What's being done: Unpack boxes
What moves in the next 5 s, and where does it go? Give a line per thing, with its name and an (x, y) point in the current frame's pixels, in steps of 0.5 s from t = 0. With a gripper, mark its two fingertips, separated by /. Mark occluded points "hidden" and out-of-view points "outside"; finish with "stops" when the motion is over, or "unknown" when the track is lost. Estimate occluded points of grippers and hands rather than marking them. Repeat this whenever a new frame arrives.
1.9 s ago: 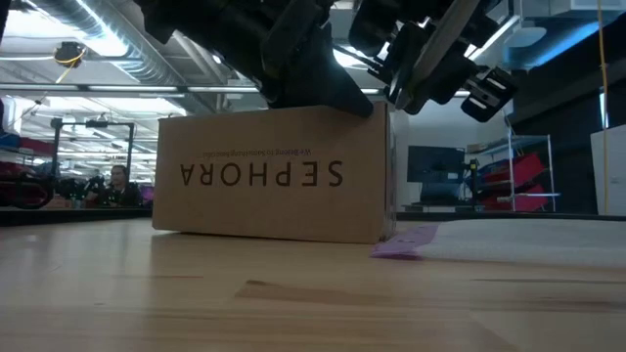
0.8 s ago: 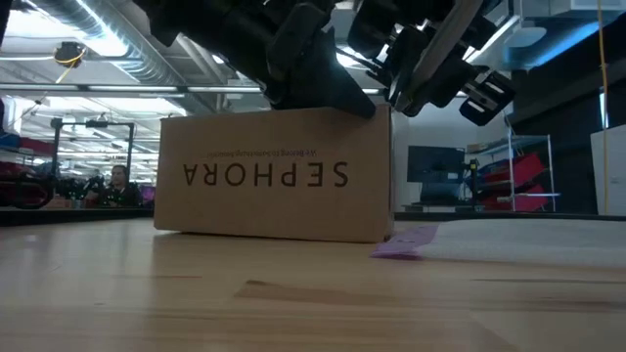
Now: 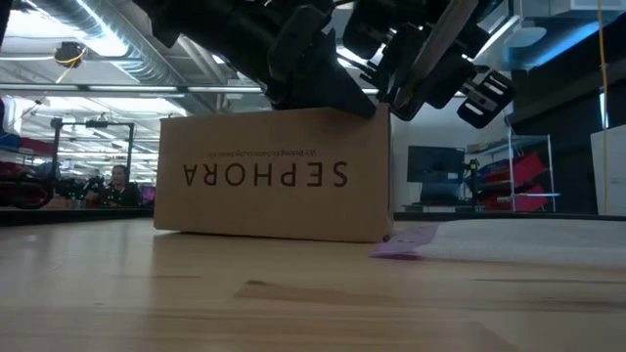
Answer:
gray utility knife: (437, 47) (437, 46) (437, 48) (437, 48) (436, 49) (432, 53) (432, 55) (442, 50) (453, 45) (480, 65) (572, 187)
robot's left gripper: (353, 123)/(373, 113) (353, 123)/(373, 113) (353, 123)/(373, 113) (353, 123)/(373, 112) (353, 123)/(373, 112) (353, 123)/(373, 113) (353, 123)/(373, 113) (352, 125)/(372, 114) (348, 129)/(366, 119) (348, 128)/(368, 114) (359, 110)/(387, 75)
robot's right gripper: (394, 93)/(404, 99) (393, 91)/(402, 97) (395, 96)/(405, 102) (400, 83)/(409, 89) (393, 93)/(402, 99) (384, 107)/(393, 113) (380, 114)/(389, 120) (392, 114)/(400, 119) (413, 103)/(420, 109) (439, 104)/(445, 109) (538, 236)/(542, 237)

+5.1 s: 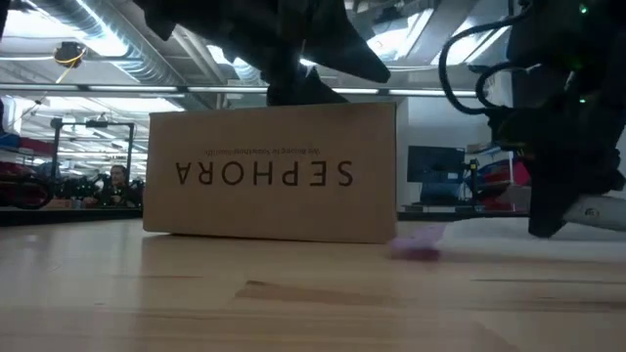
white and purple padded envelope: (528, 238) (526, 238) (527, 239) (530, 237) (531, 236) (531, 237) (531, 238) (533, 242) (543, 245) (560, 246) (560, 246)
gray utility knife: (590, 211) (565, 220) (580, 223) (586, 223) (581, 221) (577, 220) (577, 220) (579, 220) (580, 178) (571, 78) (414, 30)
robot's left gripper: (359, 109)/(388, 74) (357, 114)/(393, 62) (357, 114)/(393, 62) (357, 114)/(393, 62) (356, 115)/(393, 62) (356, 115)/(393, 62) (356, 115)/(393, 62) (356, 115)/(393, 62) (364, 99)/(399, 42) (264, 45)/(285, 2) (152, 106)/(158, 74)
robot's right gripper: (535, 239)/(538, 240) (529, 239)/(535, 240) (567, 246)/(570, 246) (568, 241)/(572, 241) (551, 243)/(555, 241) (558, 248)/(562, 246) (563, 253)/(567, 250) (569, 252)/(572, 250) (603, 238)/(601, 236) (542, 92)/(540, 96) (370, 60)/(373, 66)

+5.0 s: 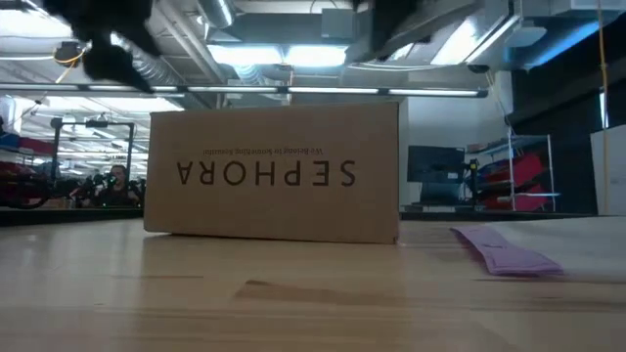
Sephora cardboard box: (276, 173) (276, 173) (297, 172) (344, 170) (353, 169) (356, 169) (360, 169) (368, 169) stops
white and purple padded envelope: (560, 246) (560, 245) (565, 246) (579, 246) (590, 246) (593, 246) (596, 243) (603, 238) stops
gray utility knife: (422, 26) (343, 62) (338, 59) (347, 59) (346, 53) (340, 61) (337, 69) (342, 68) (338, 68) (343, 69) (344, 70)
robot's left gripper: (155, 98)/(161, 65) (156, 149)/(159, 126) (212, 142)/(212, 113) (246, 135)/(244, 100) (263, 100)/(245, 86) (273, 94)/(255, 74) (296, 125)/(274, 110) (297, 130)/(276, 115) stops
robot's right gripper: (375, 55)/(378, 61) (312, 93)/(315, 98) (303, 78)/(306, 84) (322, 81)/(324, 86) (317, 73)/(320, 79) (305, 89)/(308, 95) (300, 92)/(304, 98) (313, 94)/(316, 99) (305, 92)/(308, 98) (307, 95)/(310, 100) (311, 93)/(314, 98)

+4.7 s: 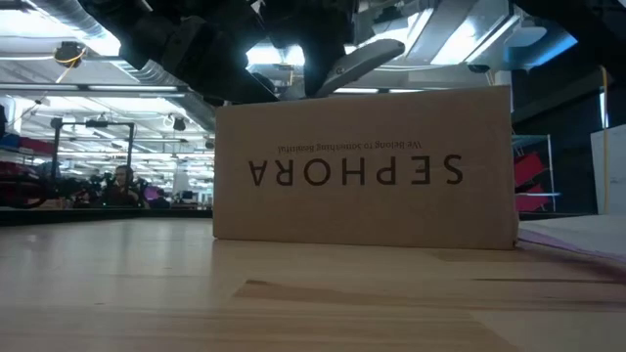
gray utility knife: (347, 70) (341, 69) (344, 71) (351, 73) (352, 72) (355, 72) (355, 74) (355, 75) (356, 78) (358, 80) (365, 82)
robot's right gripper: (314, 96)/(317, 101) (307, 95)/(310, 100) (307, 97)/(309, 102) (318, 102)/(321, 106) (320, 103)/(322, 107) (323, 103)/(325, 107) (322, 107)/(325, 111) (323, 106)/(325, 111) (324, 108)/(326, 113) (327, 110)/(328, 115) (337, 117)/(338, 121)

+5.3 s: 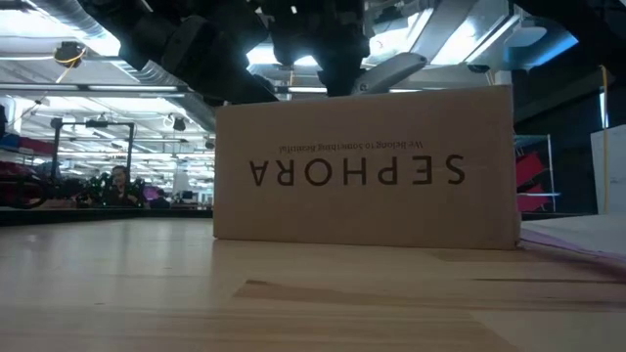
Sephora cardboard box: (371, 169) (371, 169) (371, 169) (371, 169) (371, 169) (368, 169) (364, 169) (362, 169) stops
white and purple padded envelope: (604, 238) (604, 238) (604, 238) (604, 238) (604, 238) (603, 238) (599, 238) (597, 238) (594, 238) stops
gray utility knife: (372, 83) (382, 81) (386, 79) (388, 77) (389, 74) (393, 71) (398, 68) (398, 66) (397, 67) (401, 68) (410, 66)
robot's left gripper: (298, 130)/(278, 114) (298, 130)/(278, 114) (298, 130)/(278, 115) (297, 130)/(277, 114) (297, 131)/(277, 115) (296, 131)/(276, 115) (287, 144)/(265, 131) (287, 145)/(265, 132) (282, 153)/(262, 142) stops
robot's right gripper: (342, 118)/(343, 122) (356, 117)/(357, 121) (357, 116)/(357, 120) (359, 106)/(360, 110) (357, 105)/(358, 109) (362, 112)/(363, 116) (366, 104)/(367, 108) (365, 104)/(366, 108) (365, 104)/(366, 108) (368, 112)/(370, 116) (377, 110)/(379, 114)

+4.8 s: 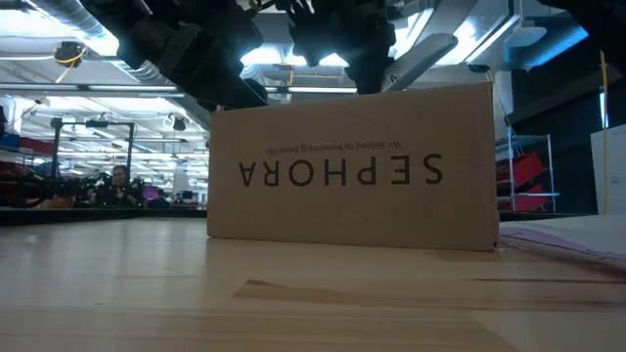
Sephora cardboard box: (358, 169) (359, 168) (359, 168) (359, 167) (356, 165) (364, 165) (365, 165) (340, 166) (335, 166) stops
white and purple padded envelope: (592, 238) (591, 237) (589, 236) (588, 236) (585, 236) (587, 233) (587, 232) (575, 233) stops
gray utility knife: (408, 68) (412, 63) (416, 58) (419, 55) (419, 55) (420, 52) stops
robot's left gripper: (283, 152)/(262, 141) (283, 151)/(262, 142) (283, 151)/(261, 142) (288, 136)/(256, 117) (296, 123)/(264, 105) (308, 139)/(273, 121) (300, 149)/(266, 134) (285, 149)/(251, 135) (273, 142)/(243, 134) (301, 87)/(262, 71) (305, 115)/(262, 88)

